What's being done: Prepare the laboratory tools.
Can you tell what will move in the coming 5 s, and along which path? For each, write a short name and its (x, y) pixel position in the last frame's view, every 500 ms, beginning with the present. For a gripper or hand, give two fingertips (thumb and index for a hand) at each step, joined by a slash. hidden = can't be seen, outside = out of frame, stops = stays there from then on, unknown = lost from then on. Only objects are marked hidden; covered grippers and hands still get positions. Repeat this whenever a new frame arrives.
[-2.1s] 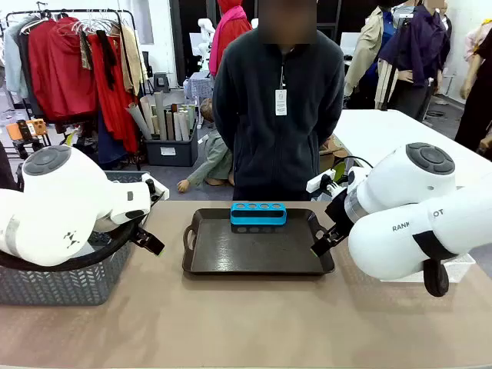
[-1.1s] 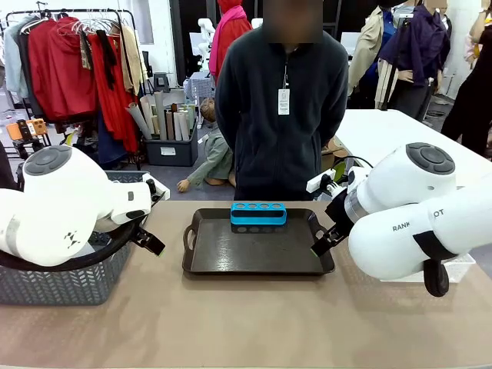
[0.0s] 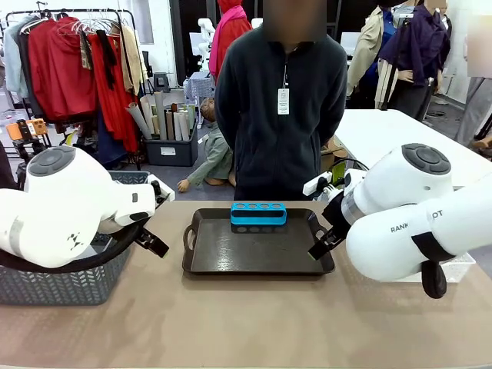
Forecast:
hand on the left: outside outside outside outside outside outside outside outside outside (199, 204)/(194, 212) (210, 206)/(204, 214)
robot's left gripper: (164, 255)/(140, 238) (175, 257)/(153, 236) (175, 258)/(153, 237) (175, 258)/(153, 237) (186, 257)/(165, 238) (158, 218)/(143, 199) (143, 184)/(129, 165) (144, 181)/(129, 162) (145, 175)/(131, 156) (131, 147)/(119, 130) (110, 131)/(99, 116)
robot's right gripper: (336, 239)/(313, 257) (326, 241)/(302, 259) (325, 243)/(302, 262) (326, 243)/(303, 262) (306, 243)/(284, 261) (316, 208)/(297, 222) (351, 171)/(335, 181) (354, 169)/(337, 180) (348, 163)/(332, 174) (358, 118)/(346, 131) (382, 101)/(371, 116)

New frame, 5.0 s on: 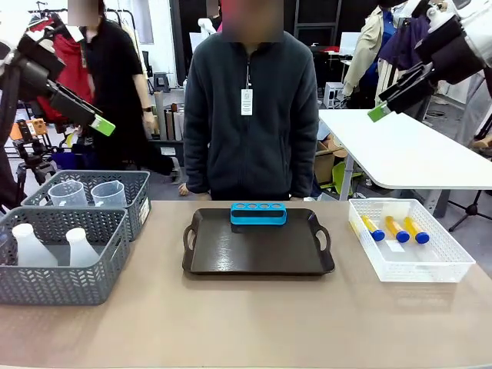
blue-capped tube of yellow liquid: (372, 228) (372, 228) (372, 228) (372, 228) (372, 228) (374, 228) (377, 216) (357, 171) (304, 103) (274, 64) (262, 32)
hand on the left: (210, 206)/(204, 214) (214, 206)/(208, 213) (221, 204)/(215, 212) (223, 204)/(218, 212) (225, 204)/(220, 211) (224, 203)/(218, 211) (225, 203)/(219, 211) (225, 204)/(219, 211) (223, 204)/(217, 211) (218, 204)/(213, 212) (217, 204)/(211, 212)
hand on the right: (291, 209)/(295, 217) (299, 208)/(304, 216) (314, 206)/(320, 214) (341, 204)/(350, 209) (367, 203)/(381, 204) (374, 229)/(390, 232) (374, 215)/(389, 217) (353, 165)/(363, 164) (300, 94)/(305, 83) (274, 54)/(275, 39) (264, 18)/(264, 2)
robot's left gripper: (110, 131)/(99, 116) (109, 128)/(98, 113) (111, 111)/(100, 95) (112, 111)/(101, 96) (112, 111)/(101, 95) (108, 118)/(97, 102) (72, 139)/(58, 119) (43, 163)/(21, 142) (46, 163)/(24, 143) (39, 179)/(16, 161) (20, 211)/outside

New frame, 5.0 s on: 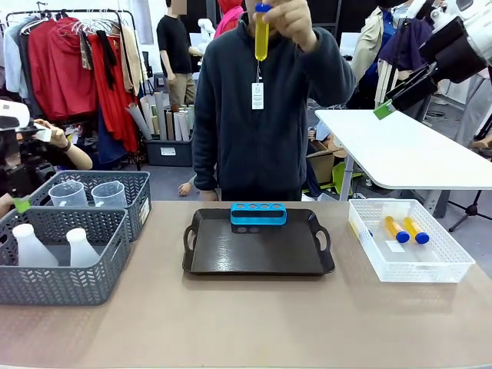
translucent white conical flask: (35, 252) (35, 252) (35, 252) (35, 252) (35, 252) (28, 228) (21, 204) (14, 180) (15, 121) (15, 116) (18, 112)
blue-capped tube of yellow liquid: (262, 32) (261, 7) (264, 15) (270, 89) (277, 163) (277, 177) (277, 191) (278, 205) stops
blue-capped tube of yellow liquid: (361, 229) (361, 229) (361, 229) (361, 229) (361, 229) (361, 229) (361, 229) (361, 229) (361, 229) (367, 228) (374, 200)
hand on the right: (264, 18)/(264, 2) (264, 0)/(264, 0) (267, 0)/(266, 0) (269, 76)/(273, 75) (272, 151)/(279, 149) (283, 160)/(294, 162) (295, 169)/(308, 175) (306, 178)/(323, 188) (363, 221)/(375, 228) (368, 227)/(384, 231) (370, 189)/(385, 193)
robot's left gripper: (20, 211)/outside (34, 232)/outside (42, 236)/(6, 231) (43, 235)/(7, 231) (40, 235)/(14, 232) (33, 236)/(18, 234) (29, 220)/(13, 218) (14, 158)/outside (10, 96)/outside (9, 89)/outside (14, 83)/outside

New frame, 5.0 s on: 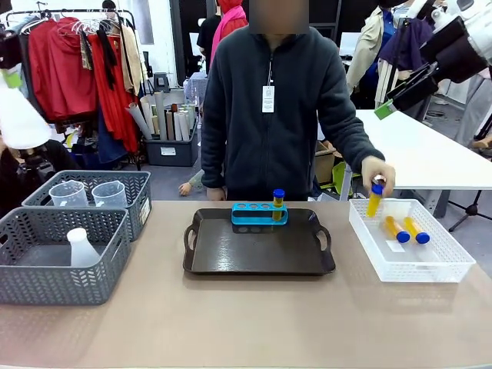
translucent white conical flask: (18, 112) (89, 78) (177, 99) (252, 144) (268, 161) (272, 169) (280, 193) (288, 221) (288, 234) (288, 241) (285, 244)
blue-capped tube of yellow liquid: (374, 200) (337, 137) (291, 79) (271, 58) (268, 30) (266, 6) hidden (269, 0) (268, 7) (265, 18) (260, 64)
hand on the right: (370, 189)/(385, 193) (337, 118)/(345, 127) (288, 68)/(290, 57) (268, 46)/(267, 35) (270, 19)/(269, 12) (269, 0)/(268, 0) outside outside outside (268, 0)/(267, 0) (256, 41)/(261, 48)
robot's left gripper: (14, 83)/outside (88, 48)/(75, 40) (181, 70)/(171, 61) (251, 120)/(244, 110) (268, 140)/(262, 130) (265, 144)/(261, 133) (285, 176)/(284, 165) (294, 208)/(294, 198) (293, 223)/(294, 213) (292, 226)/(293, 216) (291, 230)/(292, 220)

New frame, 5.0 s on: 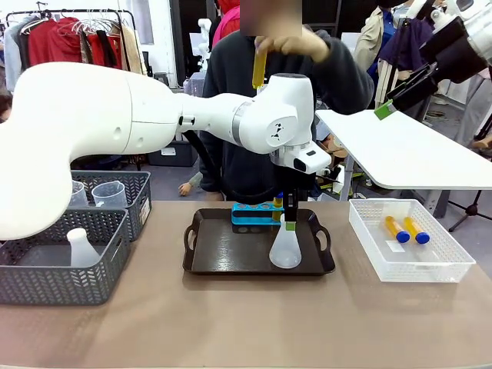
blue-capped tube of yellow liquid: (260, 64) (260, 142) (266, 190) (266, 196) (265, 202) stops
blue-capped tube of amber liquid: (397, 229) (397, 229) (397, 229) (397, 229) (397, 229) (397, 229) (397, 230) (394, 223) (357, 177) (294, 92) (272, 42)
hand on the left: (223, 205)/(218, 213) (222, 204)/(217, 212) (221, 204)/(215, 211) (216, 204)/(210, 212) (211, 204)/(205, 212) (209, 204)/(203, 212) (215, 203)/(210, 210) (220, 201)/(214, 209) stops
hand on the right: (256, 41)/(261, 48) (257, 125)/(263, 128) (262, 177)/(269, 176) (271, 182)/(277, 183) (280, 187)/(286, 190) (305, 180)/(314, 186) (359, 203)/(376, 209) (384, 223)/(403, 227) (354, 175)/(367, 173) (294, 83)/(298, 72) (273, 28)/(272, 19)
robot's left gripper: (291, 230)/(292, 220) (291, 223)/(292, 205) (280, 204)/(278, 184) (250, 185)/(246, 166) (195, 152)/(183, 134) (126, 147)/(99, 135) (111, 162)/(81, 154) (113, 163)/(82, 155) (128, 170)/(96, 166) (122, 185)/(90, 183) (119, 196)/(89, 195)

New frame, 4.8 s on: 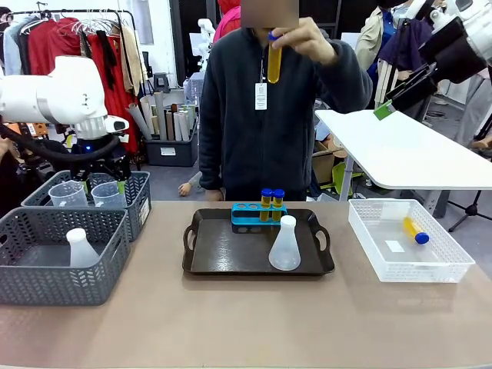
clear plastic measuring cup: (110, 202) (110, 202) (110, 202) (112, 201) (112, 196) (105, 176) (91, 141) (88, 110) (88, 94) (95, 79) (112, 61)
blue-capped tube of amber liquid: (274, 57) (269, 19) hidden hidden (267, 8) (258, 84) (252, 175) (253, 195) (253, 205) stops
hand on the left: (222, 203)/(217, 211) (223, 203)/(218, 211) (223, 204)/(218, 211) (222, 204)/(217, 212) (222, 204)/(217, 212) (221, 204)/(216, 212) (219, 204)/(214, 211) (215, 203)/(210, 210) (208, 202)/(203, 210) stops
hand on the right: (273, 45)/(273, 32) (272, 2)/(271, 0) outside outside (269, 0)/(268, 0) (257, 71)/(254, 61) (253, 167)/(251, 161) (250, 179)/(255, 187) (254, 185)/(267, 188) (296, 182)/(310, 185) (343, 182)/(357, 187)
robot's left gripper: (120, 192)/(89, 191) (117, 201)/(87, 200) (119, 208)/(90, 207) (112, 206)/(97, 206) (105, 202)/(100, 202) (96, 179)/(91, 179) (76, 142)/(71, 141) (65, 103)/(61, 102) (62, 93)/(58, 92) (63, 94)/(59, 93) (87, 55)/(84, 52)

